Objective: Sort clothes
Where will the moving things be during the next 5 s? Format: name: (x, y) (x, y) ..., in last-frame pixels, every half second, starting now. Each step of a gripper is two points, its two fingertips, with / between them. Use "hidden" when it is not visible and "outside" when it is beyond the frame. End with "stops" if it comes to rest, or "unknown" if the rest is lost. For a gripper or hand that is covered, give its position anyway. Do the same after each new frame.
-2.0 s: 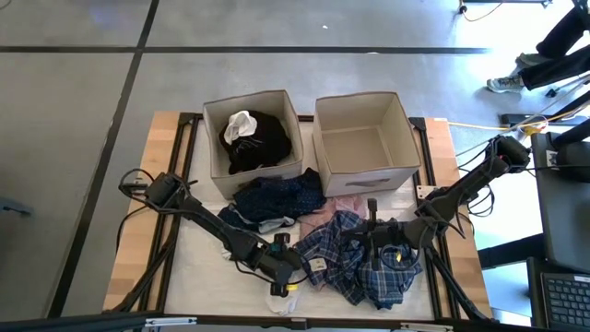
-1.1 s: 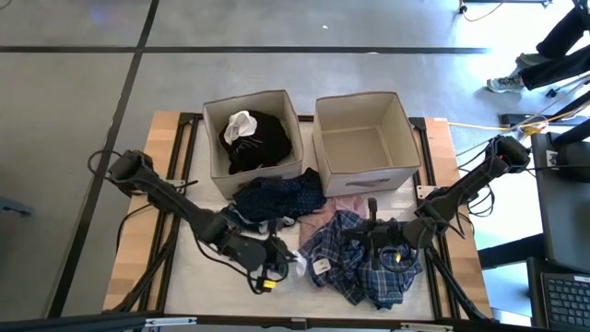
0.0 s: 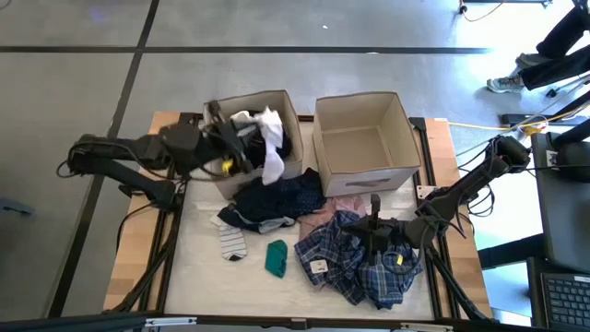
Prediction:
white sock: (271, 144) (251, 113) (251, 118) (251, 121) stops
striped sock: (230, 239) (230, 239) (230, 239) (230, 239) (230, 239) (230, 239) (230, 239) (231, 240) (232, 243) (237, 259) (259, 260)
robot's left gripper: (263, 122)/(263, 123) (242, 87)/(243, 88) (236, 100)/(237, 101) (236, 101)/(243, 107) (252, 145)/(257, 155) (243, 200)/(246, 210) (222, 223)/(227, 230) (221, 225)/(227, 231) (225, 227)/(228, 231) (230, 246)/(230, 246) (254, 258)/(254, 259)

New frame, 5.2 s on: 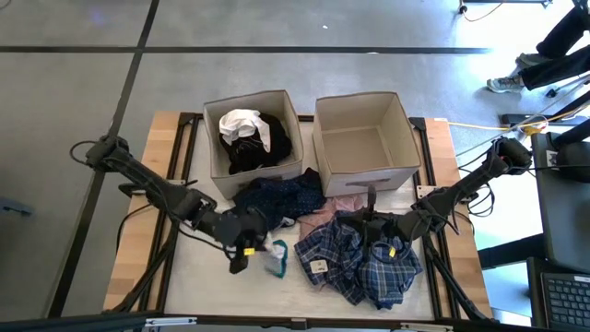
striped sock: (272, 255) (294, 198) (289, 152) (277, 127) (274, 135) (271, 148) stops
robot's left gripper: (268, 247)/(268, 248) (288, 190)/(288, 191) (283, 136)/(283, 137) (266, 117)/(267, 117) (265, 118)/(271, 126) (287, 193)/(288, 203) (286, 237)/(287, 248) (296, 259)/(296, 269) (308, 262)/(309, 272) (308, 260)/(309, 269) (305, 268)/(305, 268)

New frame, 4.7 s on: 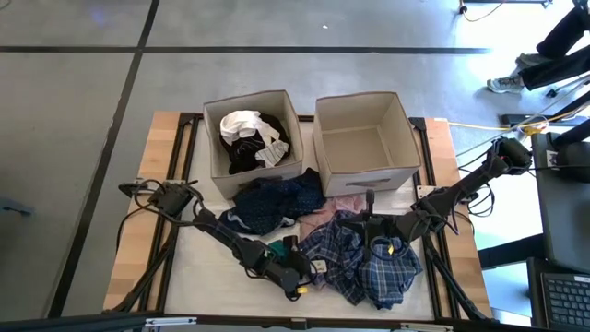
striped sock: hidden hidden (294, 260) (289, 225) (285, 161) (265, 123) (262, 131) (270, 143) (272, 147) stops
robot's left gripper: (307, 263)/(308, 267) (298, 269)/(298, 269) (293, 253)/(293, 253) (288, 211)/(288, 212) (276, 151)/(276, 152) (255, 113)/(256, 114) (259, 119)/(263, 125) (280, 152)/(283, 164) (289, 194)/(289, 207) (280, 197)/(281, 208) (282, 202)/(283, 212)

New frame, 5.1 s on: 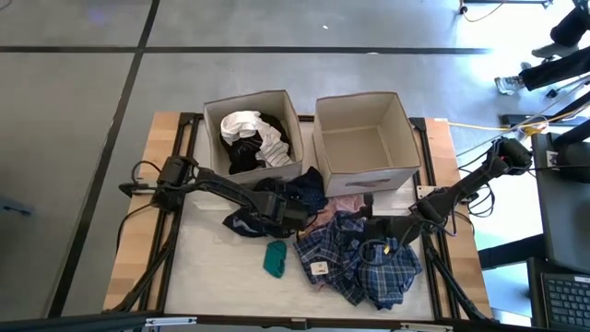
navy dotted garment: (277, 204) (278, 206) (279, 207) (289, 201) (307, 164) (315, 135) (322, 107) (353, 113) (352, 130) (344, 140) (350, 147)
robot's left gripper: (283, 203)/(283, 212) (286, 210)/(286, 212) (289, 204)/(289, 204) (295, 181)/(295, 182) (294, 136)/(295, 137) (295, 93)/(296, 95) (305, 62)/(306, 64) (347, 63)/(348, 64) (361, 94)/(362, 96) (350, 116)/(350, 118) (342, 105)/(345, 117)

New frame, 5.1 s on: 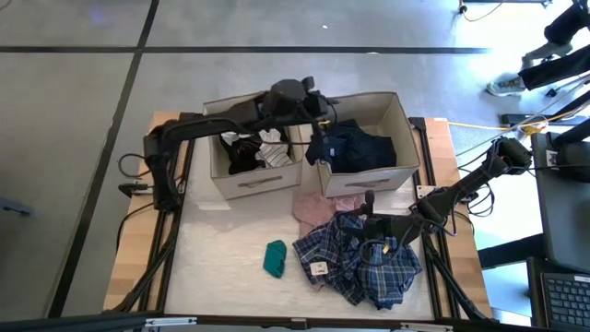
robot's left gripper: (338, 105)/(341, 117) (316, 150)/(317, 161) (313, 146)/(314, 156) (318, 154)/(318, 155) (325, 147)/(325, 147) (321, 146)/(321, 149) (313, 148)/(315, 158) (317, 144)/(319, 152) (316, 141)/(316, 142) (339, 143)/(339, 144) (337, 141)/(338, 144)

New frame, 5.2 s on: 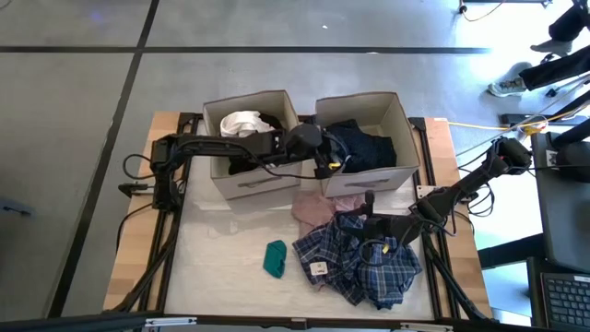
teal sock: (275, 258) (275, 258) (275, 258) (275, 258) (275, 258) (275, 258) (275, 258) (275, 258) (276, 251) (287, 219) (323, 154)
robot's left gripper: (336, 139)/(338, 147) (321, 157)/(323, 168) (294, 216)/(293, 226) (278, 238)/(277, 247) (274, 231)/(274, 240) (255, 241)/(256, 249) (247, 245)/(247, 254) stops
robot's right gripper: (339, 227)/(339, 215) (339, 227)/(339, 215) (338, 228)/(338, 215) (336, 230)/(336, 217) (313, 235)/(311, 222) (283, 250)/(281, 238) (278, 261)/(276, 249) (279, 257)/(279, 247) (277, 246)/(277, 244) (287, 215)/(287, 215) (329, 151)/(329, 151)

